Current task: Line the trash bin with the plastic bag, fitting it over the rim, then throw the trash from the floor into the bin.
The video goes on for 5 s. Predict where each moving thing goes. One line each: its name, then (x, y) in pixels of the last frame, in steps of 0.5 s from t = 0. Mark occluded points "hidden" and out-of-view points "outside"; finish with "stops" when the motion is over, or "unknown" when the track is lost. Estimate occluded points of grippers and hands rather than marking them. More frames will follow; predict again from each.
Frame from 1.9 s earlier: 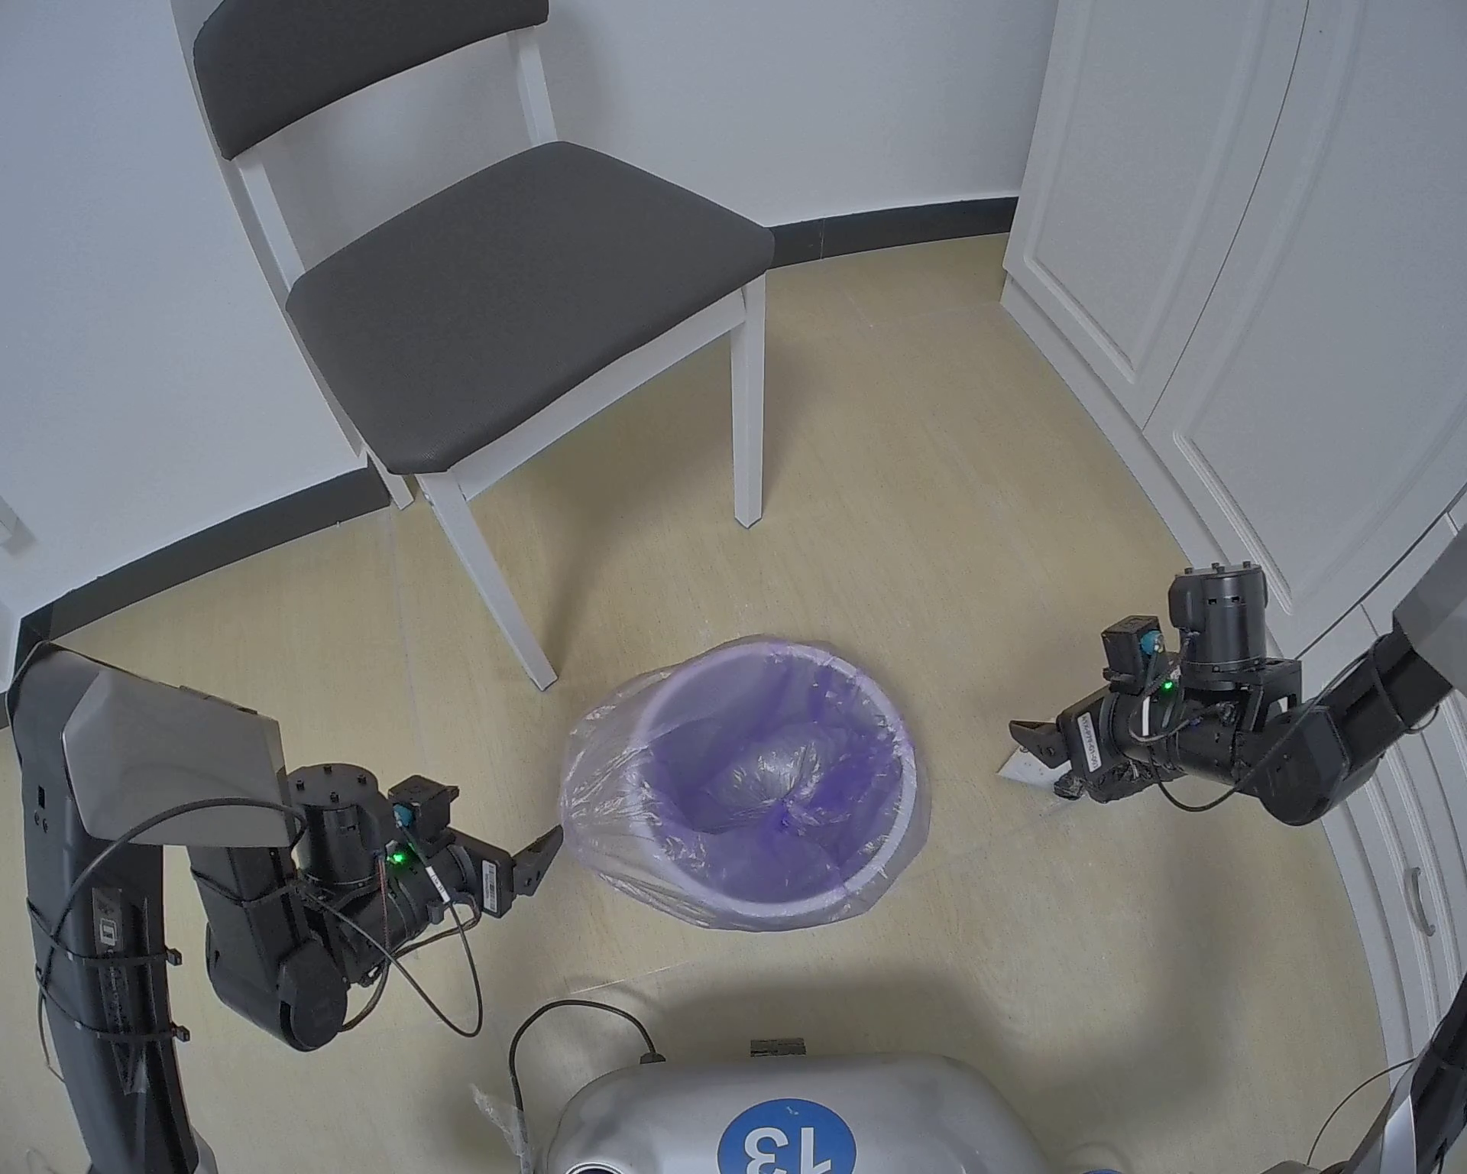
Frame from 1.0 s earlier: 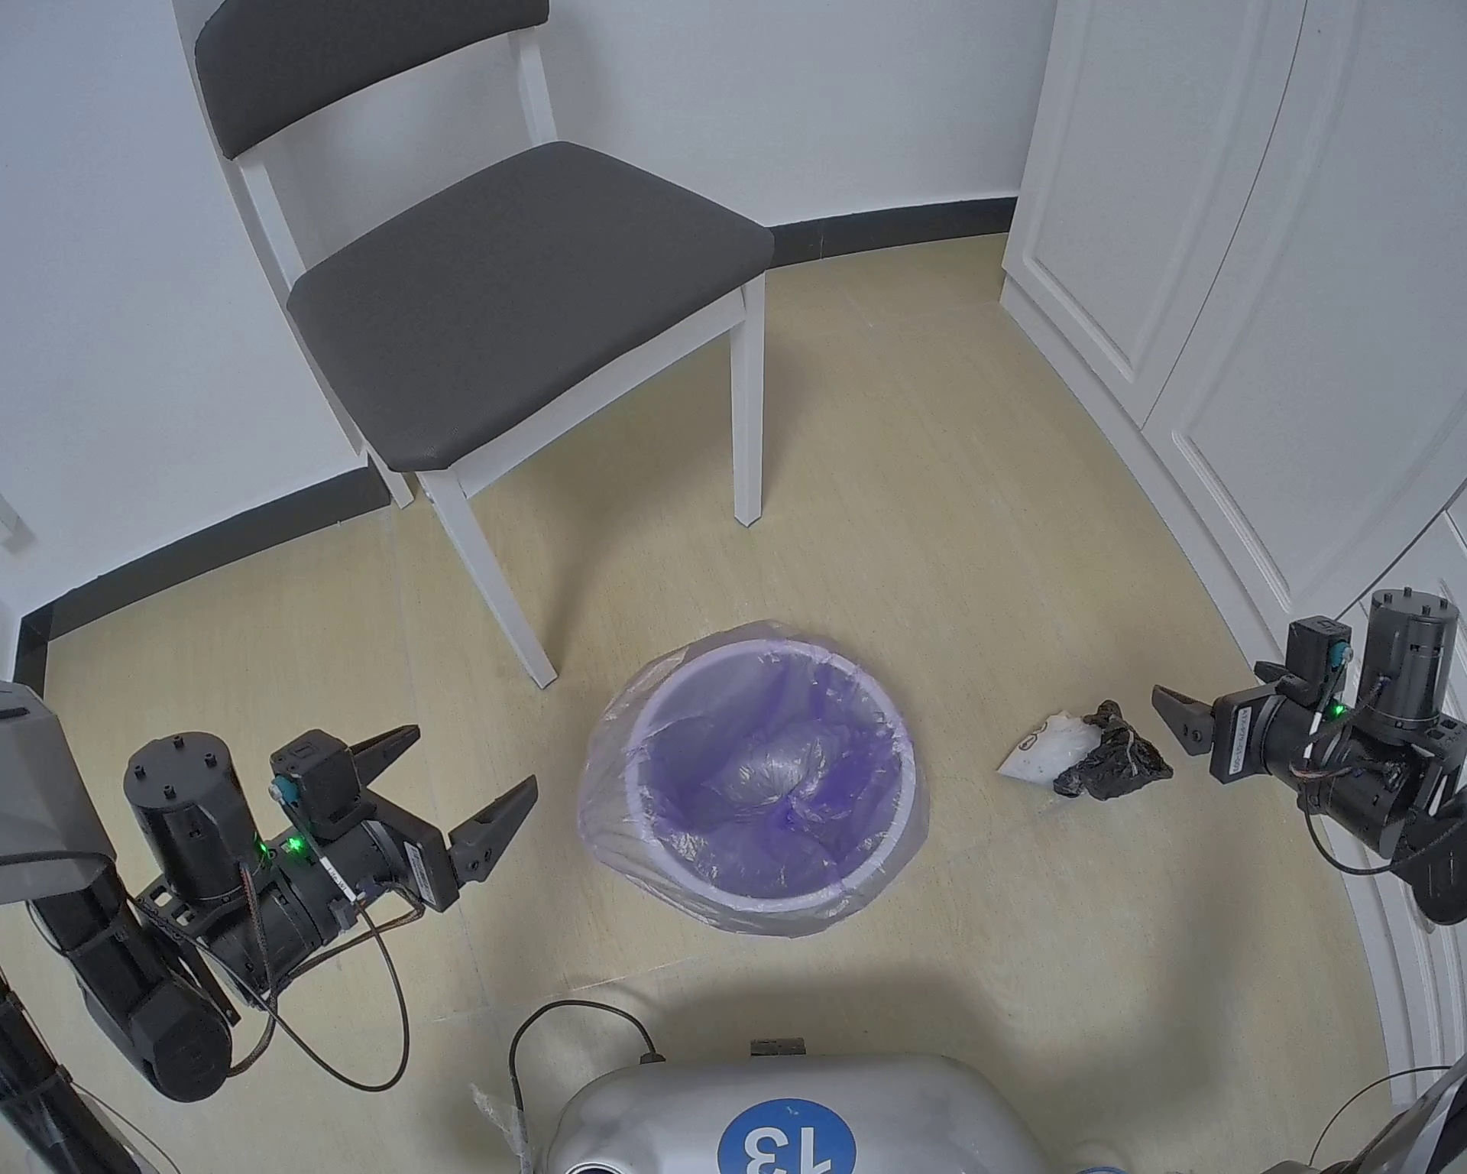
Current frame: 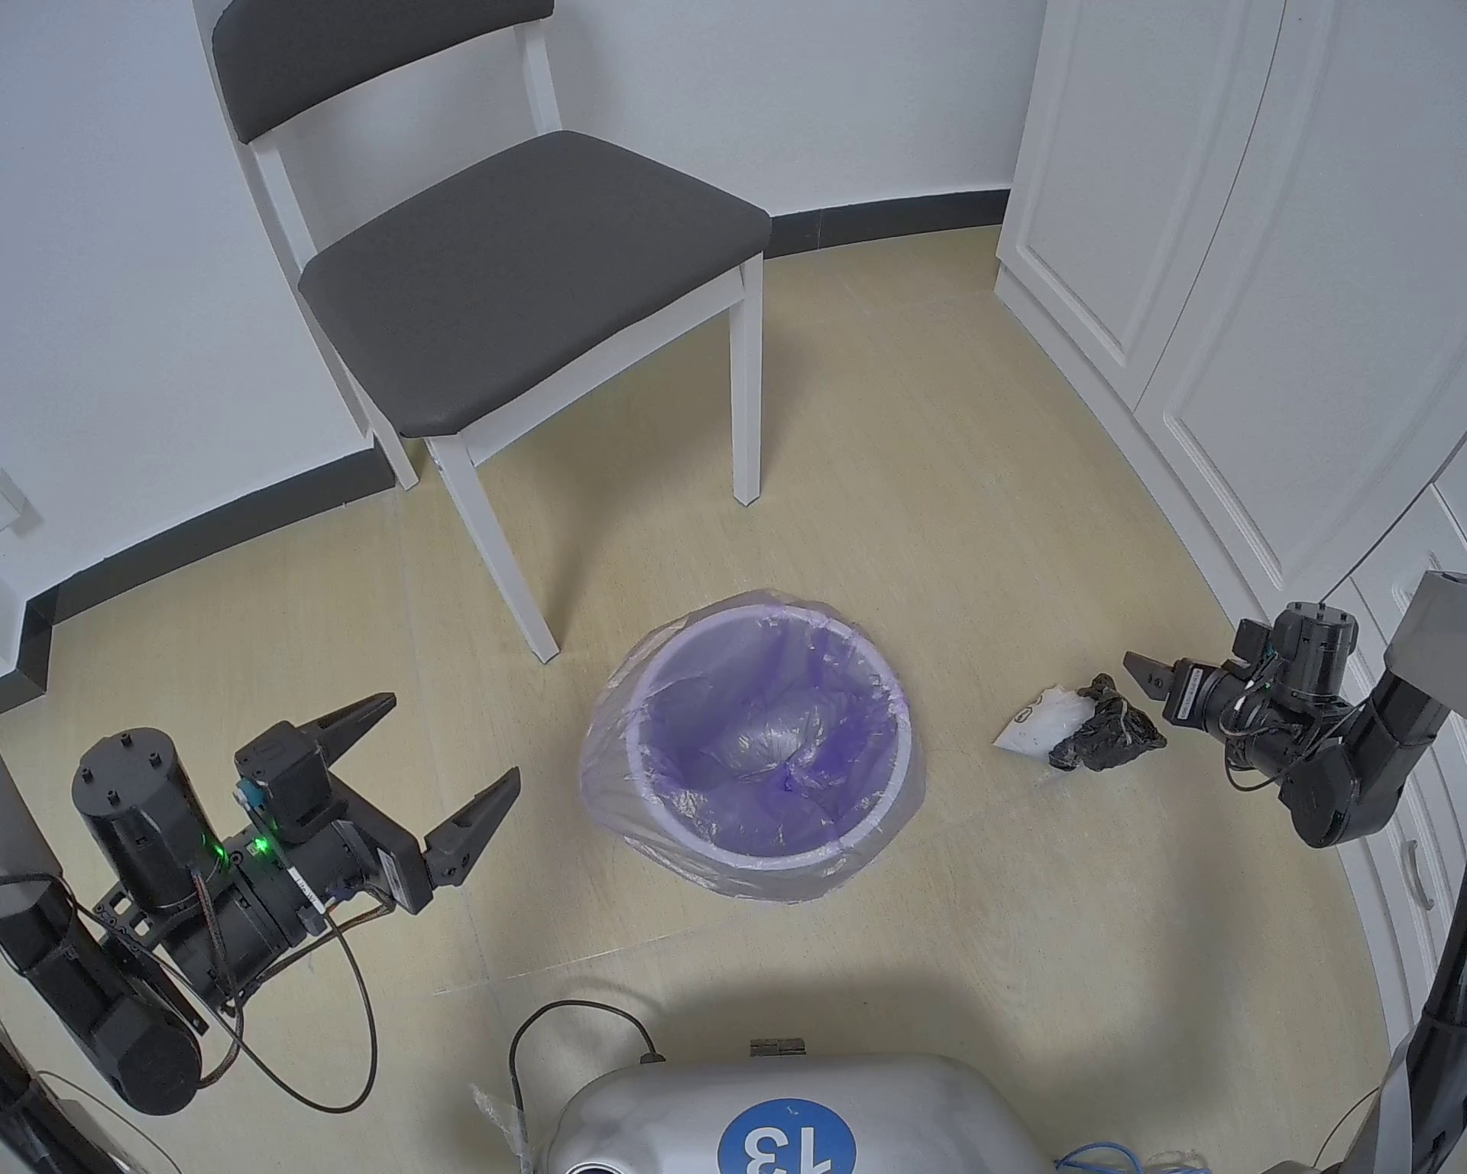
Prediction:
crumpled black and white plastic trash: (1082, 727) (1082, 727) (1082, 727) (1082, 727) (1082, 727) (1082, 727) (1077, 738) (1093, 645) (1046, 540) (982, 513) (929, 530)
robot's left gripper: (425, 763) (402, 733) (408, 738) (423, 759) (425, 768) (425, 782) (428, 788) (429, 796) (406, 745) (393, 719) (385, 704)
robot's right gripper: (1178, 674) (1185, 646) (1123, 656) (1142, 702) (1133, 728) (1123, 741) (1123, 749) (1153, 662) (1128, 555) (1066, 549) (1020, 547)

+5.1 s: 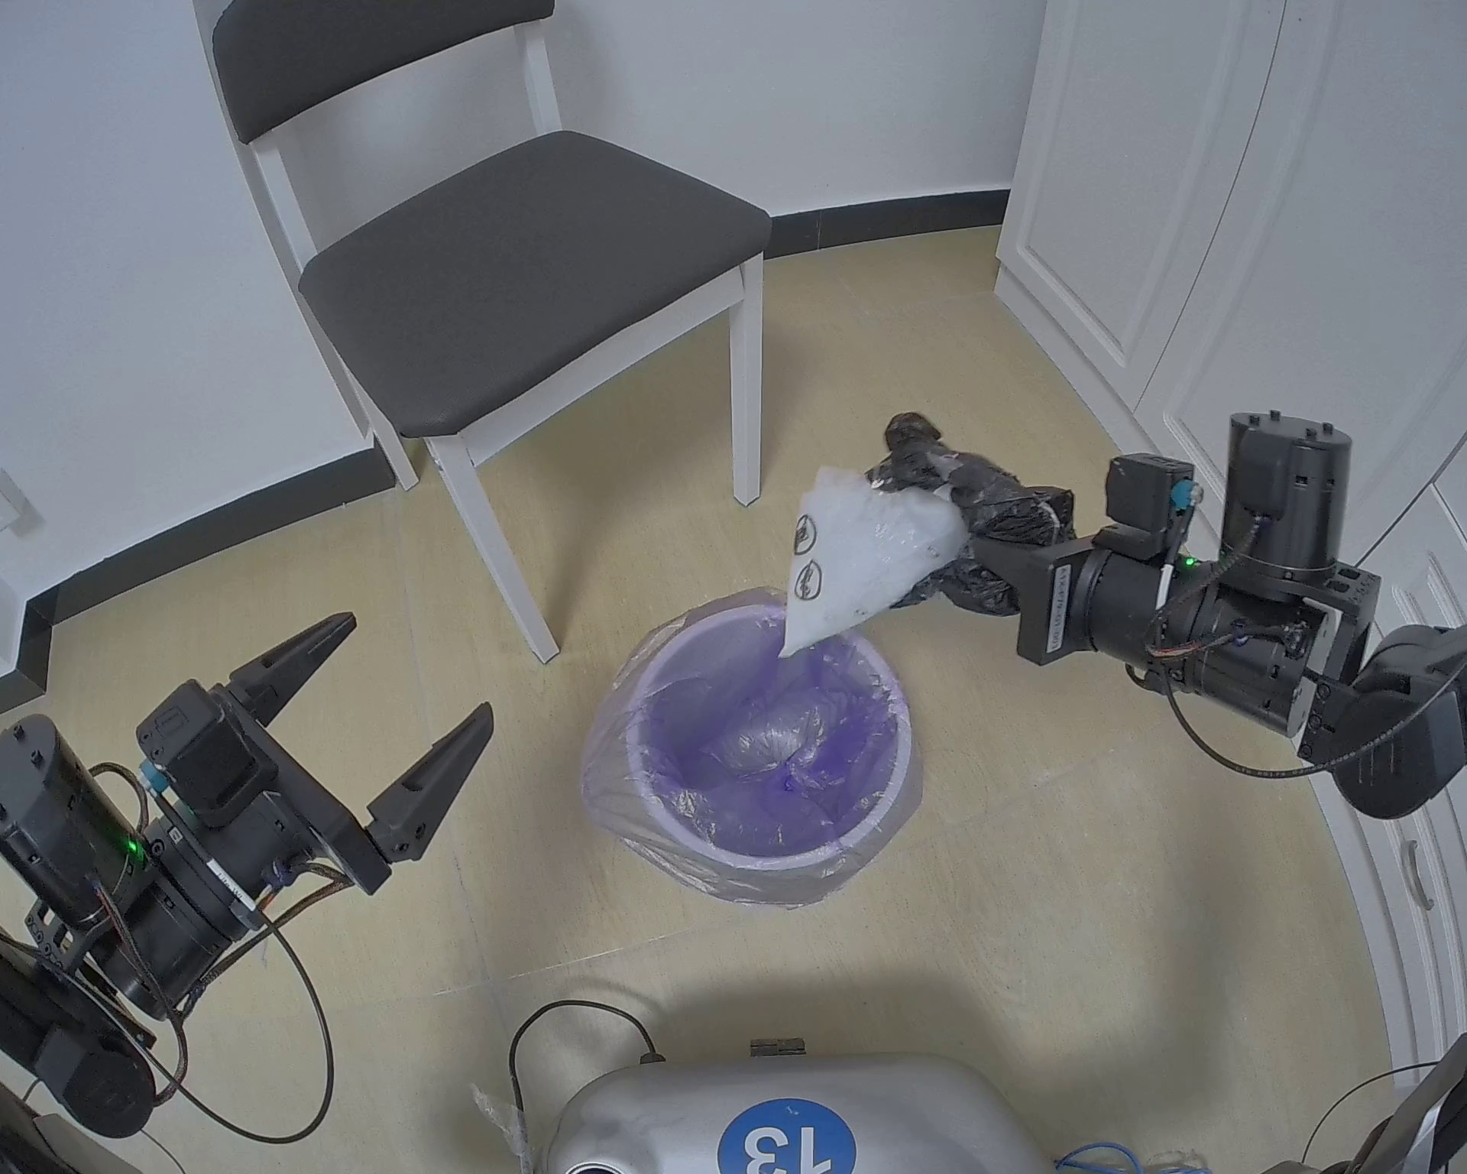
crumpled black and white plastic trash: (919, 534) (825, 628) (795, 709) (780, 731) (794, 700) (806, 684) (816, 674) (811, 676) (807, 660) (797, 668) (785, 714)
robot's left gripper: (383, 702) (376, 696) (362, 682) (351, 672) (344, 668) (342, 668) (352, 680) (355, 685) (361, 690) (363, 691) (340, 673)
robot's right gripper: (999, 562) (898, 639) (862, 717) (839, 734) (857, 696) (875, 673) (883, 670) (882, 668) (880, 653) (872, 657) (848, 705)

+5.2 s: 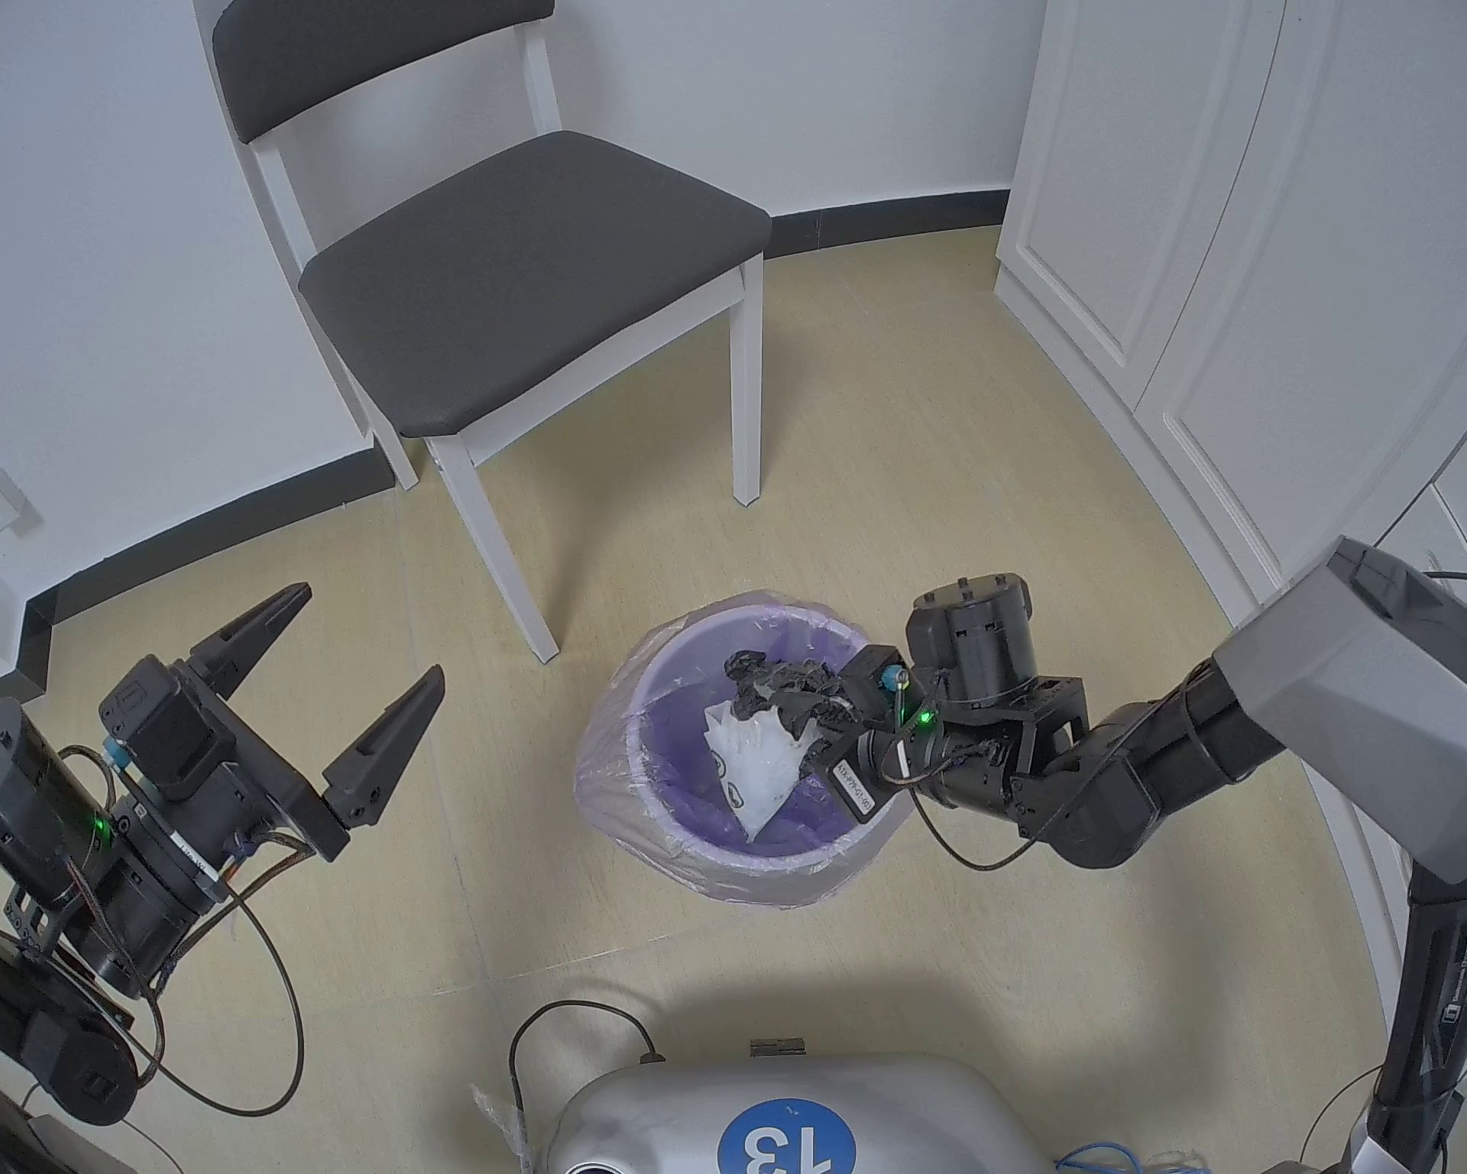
robot's left gripper: (338, 669) (340, 674) (348, 681) (355, 688) (362, 696) (459, 766) (549, 751) (575, 738) (547, 754) (512, 742) (483, 706)
robot's right gripper: (839, 733) (835, 731) (842, 728) (828, 735) (827, 731) (886, 691) (1017, 667) (1063, 664) (1018, 711) (949, 725) (990, 727)

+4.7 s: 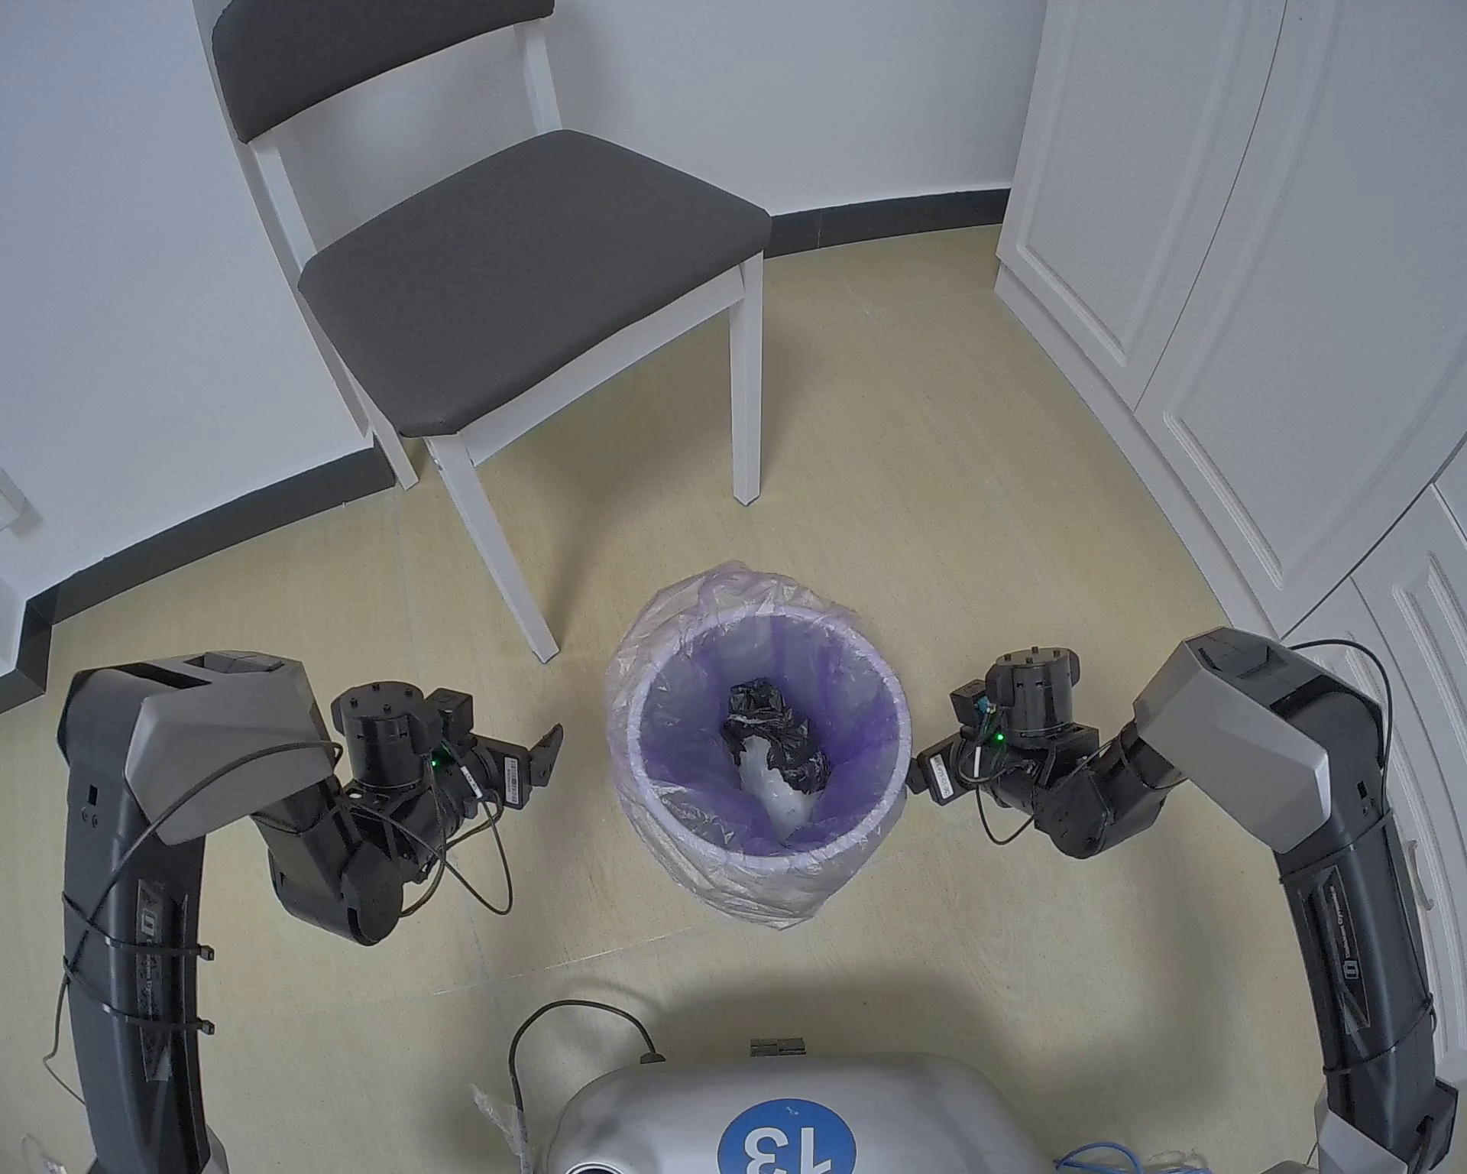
robot's left gripper: (498, 731) (464, 684) (288, 623) (153, 612) outside outside outside (40, 1005) (116, 1044) (128, 1050) (113, 1040)
robot's right gripper: (949, 743) (1044, 680) (1200, 603) (1346, 480) outside outside outside outside outside (1443, 974) (1428, 990)

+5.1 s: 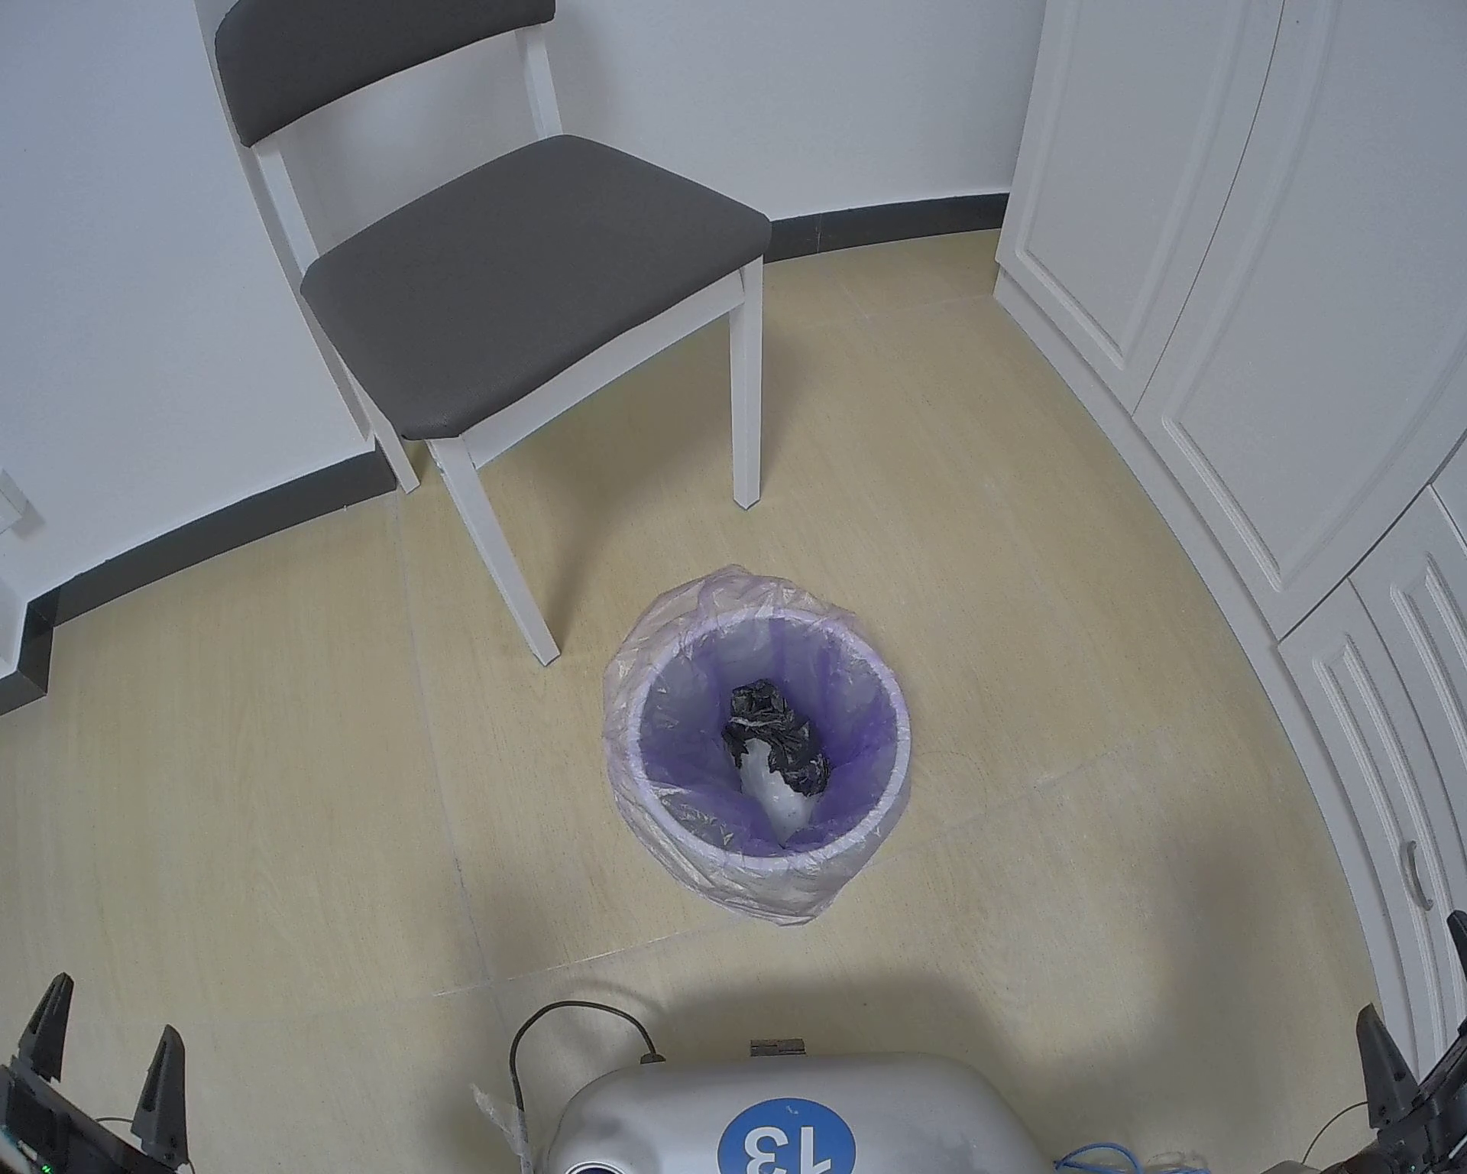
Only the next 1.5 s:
robot's right gripper: (1433, 984) outside (1455, 964) (1437, 981)

